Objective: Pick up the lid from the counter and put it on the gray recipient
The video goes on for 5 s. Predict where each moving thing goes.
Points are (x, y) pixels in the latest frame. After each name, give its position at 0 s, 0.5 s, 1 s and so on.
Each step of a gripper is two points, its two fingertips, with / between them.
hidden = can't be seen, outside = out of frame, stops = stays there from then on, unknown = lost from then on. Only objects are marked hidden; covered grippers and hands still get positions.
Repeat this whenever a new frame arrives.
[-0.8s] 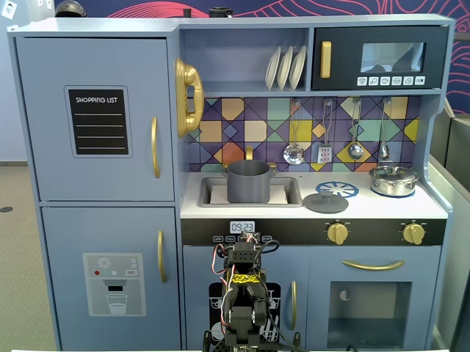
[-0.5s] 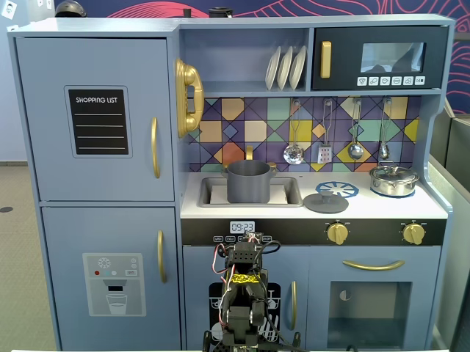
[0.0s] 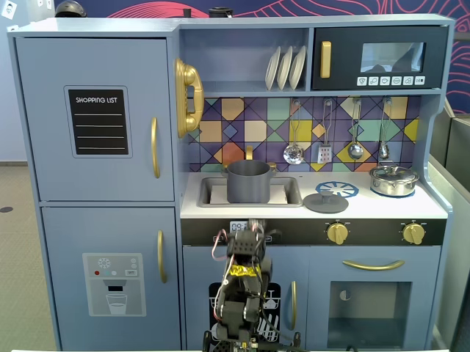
gray pot lid: (326, 202) (326, 202) (326, 202) (326, 202) (326, 202) (327, 202) (314, 182) (285, 159) (263, 155) (248, 159) (248, 163)
black robot gripper: (256, 248)/(261, 248) (276, 204)/(286, 205) (303, 191)/(325, 194) (314, 196)/(333, 196) (320, 195)/(338, 196) (323, 195)/(334, 196) (310, 175)/(318, 176) (281, 152)/(289, 153) (258, 148)/(267, 149) (244, 152)/(252, 152) (245, 155)/(253, 155)

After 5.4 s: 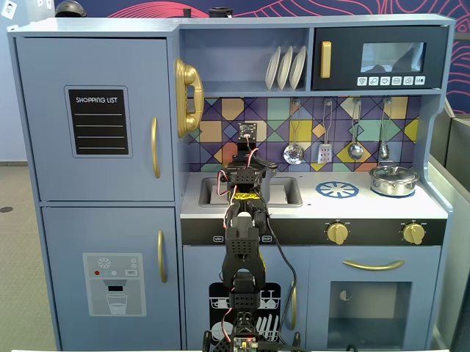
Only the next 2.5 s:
black robot gripper: (245, 158)/(253, 158) (244, 158)/(258, 158) (239, 160)/(255, 160) (247, 224)/(254, 224) (248, 252)/(253, 252) (248, 254)/(252, 254)

